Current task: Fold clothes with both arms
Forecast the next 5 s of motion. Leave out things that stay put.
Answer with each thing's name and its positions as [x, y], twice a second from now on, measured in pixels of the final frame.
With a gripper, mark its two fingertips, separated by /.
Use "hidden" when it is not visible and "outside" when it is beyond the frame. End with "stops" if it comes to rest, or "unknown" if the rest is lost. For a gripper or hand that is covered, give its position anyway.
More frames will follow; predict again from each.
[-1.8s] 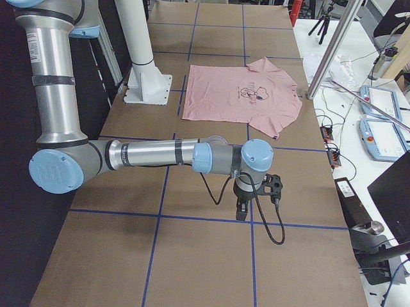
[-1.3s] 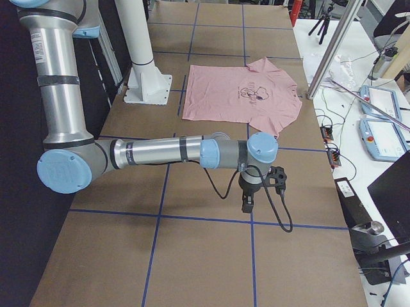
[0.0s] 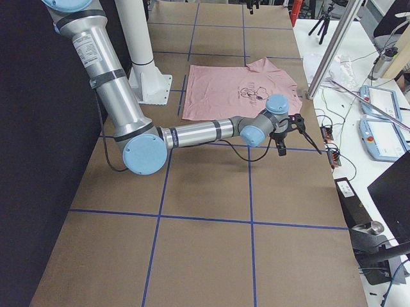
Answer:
robot's left gripper: [257, 10]/[252, 15] [260, 13]/[255, 19] [261, 13]/[256, 19] [261, 13]/[256, 18] [260, 13]/[255, 18] [260, 13]/[255, 18] [261, 12]/[256, 17] [261, 10]/[256, 15] [261, 9]/[256, 15] [262, 9]/[257, 15] [263, 19]/[261, 25]
robot's right gripper: [276, 138]/[281, 154] [276, 127]/[281, 140] [272, 130]/[277, 142] [272, 131]/[278, 142] [274, 132]/[277, 140] [276, 132]/[277, 134] [277, 119]/[277, 120] [273, 102]/[273, 102] [277, 95]/[277, 96] [273, 91]/[276, 99] [264, 86]/[265, 98]

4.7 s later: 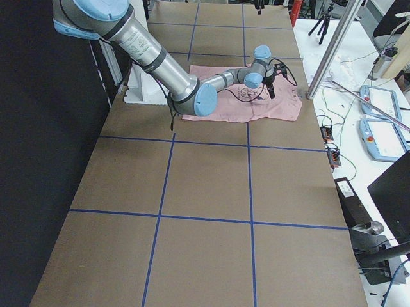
robot's left gripper: [263, 11]/[260, 16] [261, 29]/[262, 34] [263, 46]/[264, 52] [263, 53]/[264, 59] [264, 54]/[265, 61] [264, 56]/[265, 61] [265, 58]/[265, 60] [267, 58]/[267, 58] [266, 63]/[266, 64] [269, 76]/[269, 76] [269, 77]/[270, 78]
robot's right gripper: [269, 88]/[272, 98] [263, 90]/[262, 102] [263, 100]/[265, 112] [260, 103]/[263, 116] stops

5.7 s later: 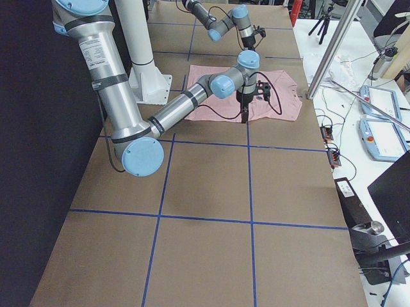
robot's left gripper: [254, 61]/[256, 66] [239, 42]/[239, 47] [236, 40]/[236, 45] [236, 41]/[235, 46] [236, 42]/[235, 47] [236, 42]/[235, 47] [236, 42]/[235, 47] [236, 42]/[235, 47] [236, 42]/[235, 47] [227, 43]/[228, 49] [202, 56]/[205, 62]
robot's right gripper: [242, 108]/[243, 122] [214, 106]/[212, 120] [194, 107]/[192, 120] [187, 110]/[185, 122] [189, 109]/[187, 120] [189, 110]/[187, 121] [189, 113]/[187, 123] [188, 118]/[188, 119] [188, 116]/[188, 116] [189, 111]/[189, 111] [190, 107]/[190, 107]

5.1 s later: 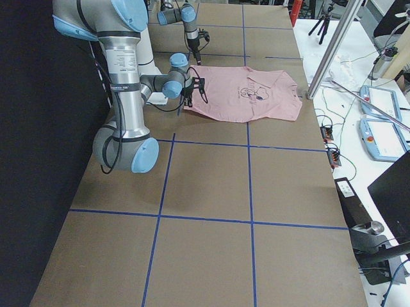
pink T-shirt: [242, 94] [242, 94] [242, 94] [242, 94] [242, 94] [239, 93] [234, 92] [221, 89] [223, 90] [230, 92] [236, 93]
robot's left gripper: [197, 59]/[200, 65] [192, 63]/[195, 70] [192, 63]/[195, 70] [193, 65]/[195, 70] [193, 68]/[194, 68] [193, 66]/[193, 66] [189, 56]/[189, 56] [174, 44]/[174, 44] [183, 43]/[183, 43] [212, 44]/[212, 44] [241, 50]/[241, 50]
robot's right gripper: [191, 107]/[191, 107] [191, 106]/[191, 106] [191, 106]/[191, 106] [191, 106]/[191, 106] [192, 106]/[192, 106] [191, 105]/[191, 105] [181, 100]/[181, 100] [166, 93]/[165, 93] [188, 95]/[187, 95] [219, 102]/[219, 103] [248, 102]/[248, 102]

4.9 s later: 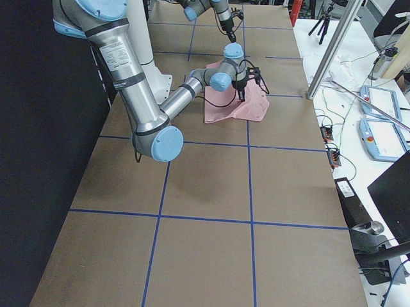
robot's left gripper: [234, 48]/[234, 48] [250, 57]/[251, 57] [253, 61]/[253, 61] [255, 62]/[255, 62] [253, 59]/[256, 63] [252, 55]/[256, 59] [251, 52]/[255, 56] stops
robot's right gripper: [242, 101]/[242, 101] [258, 110]/[258, 110] [263, 109]/[263, 109] [264, 108]/[264, 109] [261, 105]/[262, 114] [239, 103]/[238, 116] [225, 107]/[222, 120] [219, 110]/[216, 122] [217, 113]/[214, 124] stops

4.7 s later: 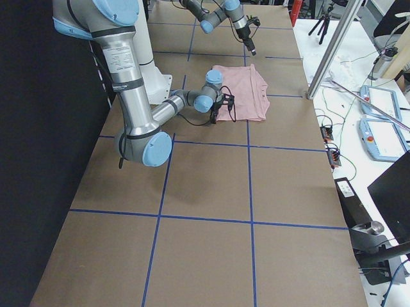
pink T-shirt: [240, 93] [240, 93] [240, 93] [234, 95] [222, 100] [210, 105] [203, 108] stops
robot's left gripper: [250, 52]/[254, 56] [250, 52]/[254, 56] [250, 52]/[254, 56] [250, 52]/[254, 56] [249, 52]/[253, 56] [240, 54]/[244, 58] [217, 60]/[222, 66] [202, 70]/[208, 77] [197, 73]/[202, 80] [197, 75]/[201, 81] [199, 78]/[200, 79]
robot's right gripper: [216, 114]/[214, 123] [215, 114]/[214, 121] [214, 116]/[214, 117] [203, 117]/[203, 117] [173, 115]/[173, 116] [166, 110]/[164, 113] [189, 93]/[182, 105] [203, 82]/[197, 95] stops

